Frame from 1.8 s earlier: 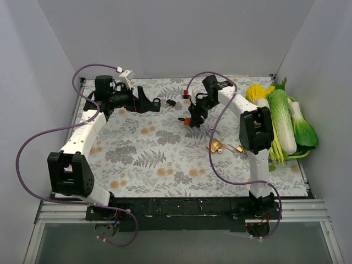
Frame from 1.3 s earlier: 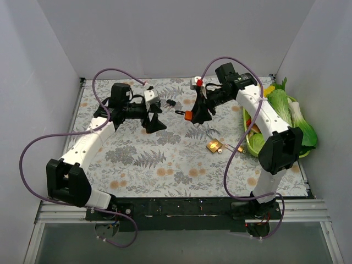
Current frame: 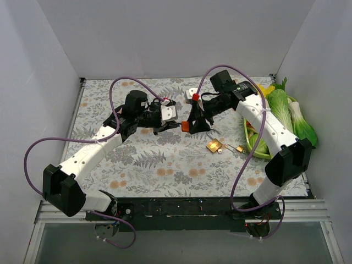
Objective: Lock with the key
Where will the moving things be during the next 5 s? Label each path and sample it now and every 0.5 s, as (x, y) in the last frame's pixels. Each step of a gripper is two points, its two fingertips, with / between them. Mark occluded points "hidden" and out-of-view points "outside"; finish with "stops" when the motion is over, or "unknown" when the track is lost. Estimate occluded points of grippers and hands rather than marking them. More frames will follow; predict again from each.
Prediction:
robot's right gripper: (189, 133)/(187, 122) (192, 136)/(190, 119) (188, 127)/(187, 124) (188, 128)/(187, 123) (188, 128)/(187, 123) (186, 129)/(185, 125) (185, 131)/(184, 127) (185, 134)/(184, 129) (186, 131)/(186, 127) (185, 132)/(185, 127) (183, 131)/(183, 127)

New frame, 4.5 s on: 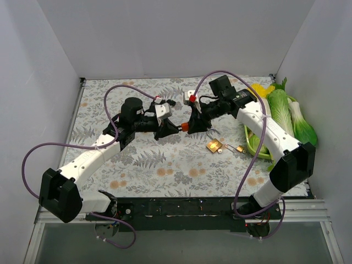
orange padlock: (183, 128) (183, 129) (182, 130) (181, 132) (182, 136) (182, 107) (178, 87) (176, 88) (173, 89) (169, 89) (163, 91)
black-headed keys: hidden hidden hidden hidden hidden hidden (189, 107) (187, 106) (185, 105) (178, 102) (170, 100)
robot's left gripper: (180, 130)/(180, 131) (180, 130)/(180, 131) (181, 132)/(181, 133) (182, 135)/(182, 137) (180, 137)/(181, 142) (155, 100)/(167, 109) (162, 90)/(169, 81) (171, 92)/(176, 81) (175, 90)/(177, 84) (167, 85)/(169, 80) (166, 89)/(168, 85)
robot's right gripper: (185, 132)/(185, 128) (183, 131)/(183, 126) (181, 133)/(181, 128) (183, 136)/(182, 131) (183, 143)/(181, 138) (182, 111)/(183, 107) (176, 93)/(179, 90) (170, 92)/(173, 89) (168, 91)/(171, 88) (166, 98)/(175, 89) (173, 101)/(177, 94)

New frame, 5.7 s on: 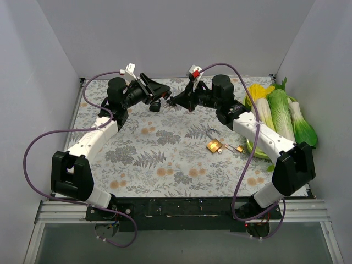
orange padlock: (164, 94) (152, 82) (149, 109) (150, 115) (152, 121) (153, 124) stops
black-headed keys: (172, 103) (178, 113) (179, 117) (180, 116) (181, 116) (180, 115) (179, 113) (176, 116) (174, 124) (171, 124) (171, 123)
robot's left gripper: (167, 91)/(170, 87) (153, 80)/(157, 75) (148, 108)/(155, 106) (151, 126)/(158, 125) (150, 125)/(157, 124) (149, 125)/(159, 125) (146, 126)/(162, 125) (136, 111)/(153, 108) (132, 117)/(148, 113) (135, 114)/(150, 110) (130, 96)/(145, 93)
robot's right gripper: (172, 99)/(172, 99) (178, 111)/(178, 111) (180, 113)/(180, 113) (181, 113)/(181, 113) (182, 113)/(182, 113) (182, 112)/(182, 112) (181, 110)/(181, 110) (175, 114)/(175, 114) (174, 119)/(174, 119) (173, 116)/(178, 112) (205, 138)/(216, 129)

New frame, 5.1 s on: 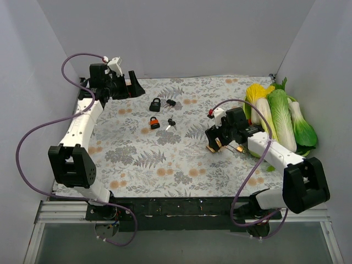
large brass padlock: (213, 143) (213, 143) (213, 143) (213, 143) (208, 147) (191, 149) (186, 151) (185, 152) (185, 150) (186, 146) (186, 142)
robot's left gripper: (129, 94)/(145, 91) (130, 94)/(146, 92) (130, 95)/(146, 93) (130, 96)/(146, 95) (141, 111)/(152, 120) (171, 134)/(172, 151) (177, 143)/(176, 157) (176, 145)/(177, 154) (177, 150)/(177, 151) (175, 148)/(175, 150) (177, 144)/(178, 145)
robot's right gripper: (210, 145)/(221, 135) (212, 151)/(223, 142) (211, 150)/(221, 141) (209, 148)/(217, 141) (202, 152)/(207, 144) (195, 159)/(194, 149) (190, 160)/(189, 149) (190, 161)/(187, 148) (190, 159)/(187, 147) (190, 156)/(189, 138) (191, 155)/(190, 136)

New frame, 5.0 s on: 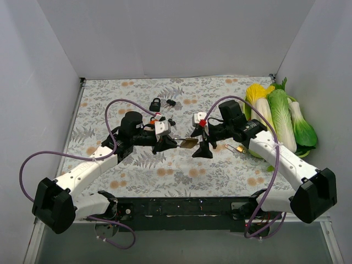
large brass padlock: (186, 142) (186, 142) (185, 141) (185, 139) (183, 137) (180, 137) (181, 139) (184, 142) (184, 143) (184, 141) (184, 139)
robot's left gripper: (177, 144)/(178, 146) (178, 144)/(178, 145) (177, 143)/(177, 145) (178, 141)/(178, 143) (180, 139)/(180, 141) (181, 143)/(181, 144) (186, 146)/(187, 148) (178, 144)/(178, 146) (177, 143)/(177, 144) (178, 140)/(178, 142) (179, 135)/(179, 140)
robot's right gripper: (191, 155)/(190, 137) (189, 153)/(187, 138) (187, 147)/(186, 144) (186, 145)/(186, 142) (184, 142)/(185, 139) (182, 143)/(183, 139) (170, 138)/(170, 135) (184, 144)/(183, 135) (189, 152)/(189, 134) (186, 151)/(185, 134) (184, 144)/(184, 141)

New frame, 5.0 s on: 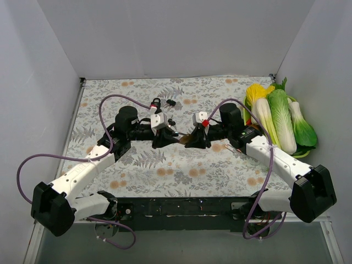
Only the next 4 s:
robot's left gripper: (179, 135)/(179, 140) (178, 130)/(179, 137) (181, 133)/(181, 134) (183, 134)/(183, 136) (184, 138)/(184, 140) (185, 138)/(185, 139) (186, 137)/(186, 138) (188, 136)/(188, 138) (187, 131)/(187, 132)
robot's right gripper: (184, 144)/(184, 141) (186, 146)/(185, 143) (185, 145)/(185, 142) (184, 148)/(185, 145) (184, 152)/(184, 150) (185, 151)/(185, 149) (185, 149)/(186, 147) (183, 147)/(184, 143) (176, 140)/(176, 137)

